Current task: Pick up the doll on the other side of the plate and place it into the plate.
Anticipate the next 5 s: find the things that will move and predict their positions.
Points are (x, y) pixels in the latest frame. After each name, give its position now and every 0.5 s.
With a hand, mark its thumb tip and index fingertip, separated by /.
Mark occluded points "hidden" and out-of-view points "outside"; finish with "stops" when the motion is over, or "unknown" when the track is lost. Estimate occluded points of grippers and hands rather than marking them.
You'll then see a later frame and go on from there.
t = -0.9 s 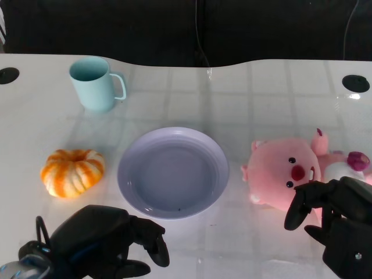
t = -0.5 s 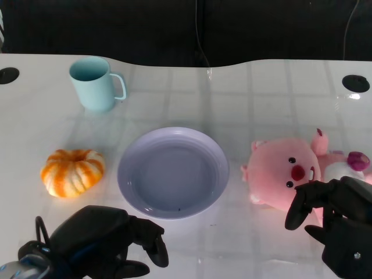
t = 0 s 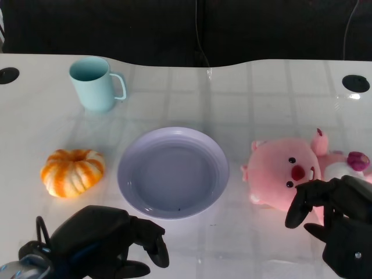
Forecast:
pink plush doll: (309, 175) (309, 175) (309, 175) (309, 172) (306, 163) (302, 155) (295, 146) (256, 115) (189, 120) (177, 146) (185, 156)
left robot hand: (148, 270)/(164, 266) (150, 271)/(166, 266) (152, 271)/(168, 267) (158, 274)/(174, 270) (160, 277)/(176, 274) (160, 278)/(177, 274) (158, 278)/(176, 278) stops
right robot hand: (305, 226)/(289, 226) (319, 211)/(310, 178) (332, 196)/(331, 130) (319, 190)/(321, 144) (307, 178)/(316, 143) (303, 168)/(313, 136) (294, 160)/(307, 128) (261, 136)/(270, 99) (203, 138)/(206, 100) (192, 154)/(187, 118) (207, 154)/(193, 122)

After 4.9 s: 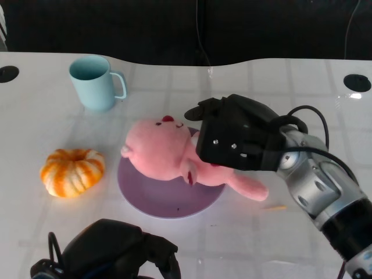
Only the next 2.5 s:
left robot hand: (158, 278)/(177, 278) (156, 278)/(175, 278) (155, 278)/(173, 277) (153, 278)/(170, 276) (152, 276)/(168, 274) (152, 276)/(167, 272)
right robot hand: (200, 149)/(187, 116) (235, 173)/(217, 148) (270, 196)/(247, 181) (306, 220)/(278, 214) (308, 226)/(291, 229) (309, 230)/(299, 238)

